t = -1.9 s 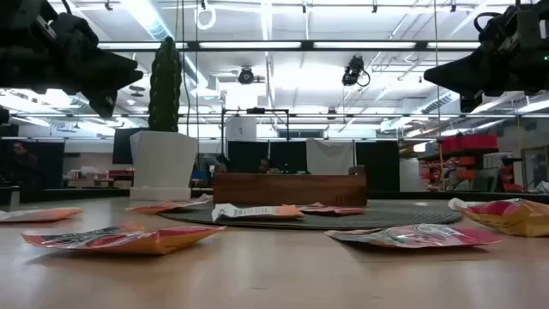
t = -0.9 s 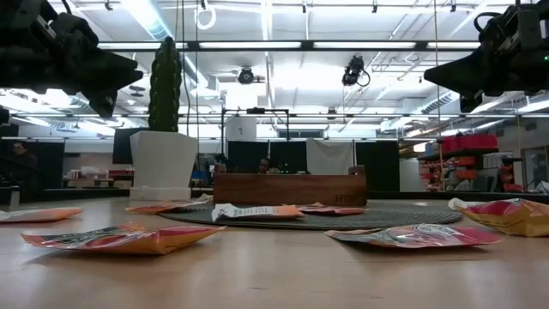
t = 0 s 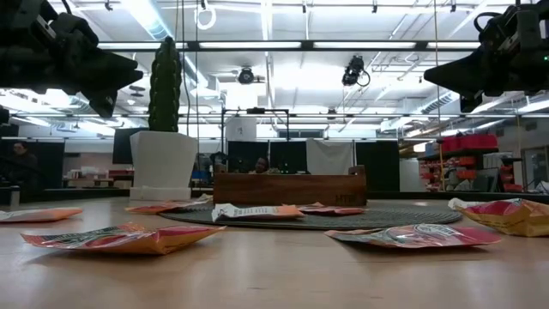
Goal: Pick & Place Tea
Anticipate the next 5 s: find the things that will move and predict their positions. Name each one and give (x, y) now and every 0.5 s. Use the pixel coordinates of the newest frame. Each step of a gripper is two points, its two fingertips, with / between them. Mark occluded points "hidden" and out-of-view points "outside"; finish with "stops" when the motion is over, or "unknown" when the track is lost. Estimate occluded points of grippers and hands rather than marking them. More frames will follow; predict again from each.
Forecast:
white and orange Tazo tea packet: (474, 207) (474, 207) (474, 207) (474, 207) hidden hidden hidden (496, 204) (481, 193) (419, 140) (365, 95)
robot's left gripper: (143, 78)/(138, 69) (145, 74)/(140, 64) (145, 47)/(140, 34) (145, 44)/(140, 31) (147, 48)/(143, 35) (147, 48)/(143, 36) (147, 51)/(143, 38) (149, 58)/(146, 46) (149, 58)/(146, 45) (149, 56)/(147, 43) (155, 47)/(153, 34)
robot's right gripper: (425, 75)/(424, 77) (422, 62)/(422, 65) (422, 75)/(422, 77) (434, 91)/(434, 91) (459, 137)/(466, 149) (459, 180)/(460, 185) (471, 209)/(468, 211) (469, 214)/(468, 214) (457, 196)/(457, 196) (410, 144)/(410, 144) (351, 85)/(351, 85)

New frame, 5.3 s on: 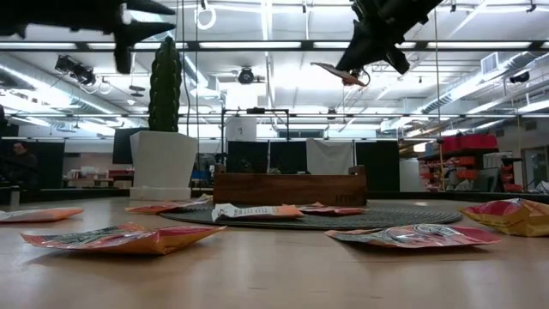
white and orange Tazo tea packet: (339, 74) (327, 54) (321, 43) (318, 38) (313, 32) (307, 27) (301, 39) (296, 57) stops
robot's left gripper: (182, 27)/(182, 16) (234, 27)/(237, 17) (276, 15)/(279, 4) (291, 36)/(300, 13) (293, 31)/(299, 13) (296, 19)/(297, 18) (288, 49)/(288, 49) stops
robot's right gripper: (337, 70)/(337, 70) (325, 47)/(326, 47) (326, 39)/(326, 39) (322, 29)/(322, 29) (319, 21)/(319, 21) (312, 16)/(312, 16) (326, 12)/(330, 19) (306, 10)/(308, 23) (293, 30)/(294, 40) (295, 36)/(296, 46) (296, 30)/(296, 39)

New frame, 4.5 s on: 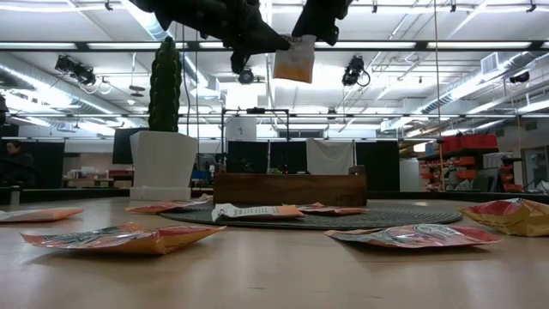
white and orange Tazo tea packet: (294, 58) (299, 59) (303, 60) (308, 67) (317, 100) (325, 131) (333, 155) (330, 160) (329, 167) (328, 171) (328, 172)
robot's left gripper: (288, 47)/(288, 47) (288, 48)/(288, 48) (288, 48)/(288, 48) (269, 53)/(271, 44) (239, 11)/outside outside stops
robot's right gripper: (295, 36)/(296, 46) (296, 30)/(296, 39) (297, 40)/(297, 41) (310, 42)/(310, 42) (317, 69)/(317, 69) (325, 117)/(325, 117) (329, 137)/(329, 137) (330, 149)/(330, 149) stops

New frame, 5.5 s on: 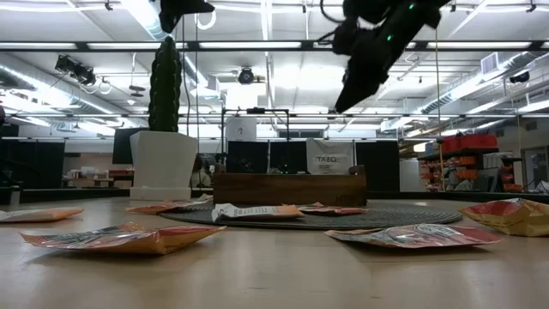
orange tea packet: hidden hidden hidden hidden hidden hidden hidden hidden (449, 52) (357, 2) hidden
robot's left gripper: (215, 12)/outside (225, 28)/(227, 15) (231, 33)/(233, 20) (236, 35)/(237, 22) (236, 34)/(237, 21) (236, 35)/(237, 21) (236, 35)/(237, 21) (236, 35)/(237, 21) (249, 22)/(251, 7) outside outside
robot's right gripper: (337, 108)/(338, 111) (450, 77)/(446, 85) outside outside outside outside outside outside (425, 44)/(425, 44) outside outside

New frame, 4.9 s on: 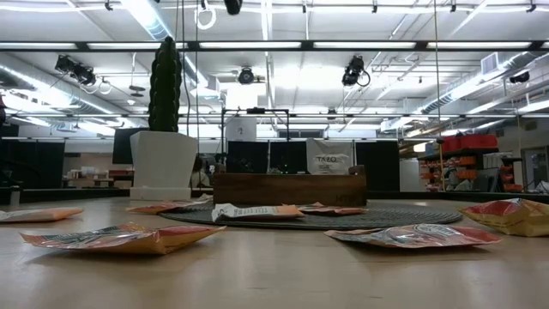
robot's left gripper: outside outside outside outside outside outside (288, 6)/(288, 5) (286, 21)/(286, 19) (285, 23)/(285, 22) stops
robot's right gripper: outside outside outside outside outside outside outside outside/(302, 18) (300, 9)/(305, 27) (300, 15)/(303, 26) (303, 15)/(303, 16)

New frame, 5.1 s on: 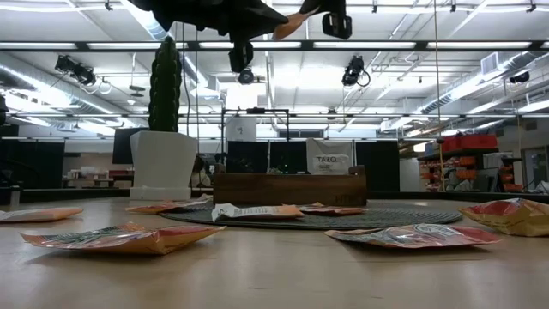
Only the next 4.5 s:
orange tea packet: (294, 22) (312, 21) (320, 68) (327, 114) (330, 148) (331, 164) (332, 170) (331, 174) (331, 179) (331, 180)
robot's left gripper: (285, 28)/(285, 24) (277, 55)/(277, 51) (275, 27)/(275, 23) outside outside outside outside stops
robot's right gripper: (305, 13)/(305, 14) (321, 12)/(321, 12) (332, 46)/(332, 46) (336, 104)/(336, 104) (336, 133)/(336, 133) (336, 148)/(336, 148) (334, 152)/(333, 152) (334, 155)/(333, 155) (336, 156)/(331, 154) (335, 113)/(332, 111)

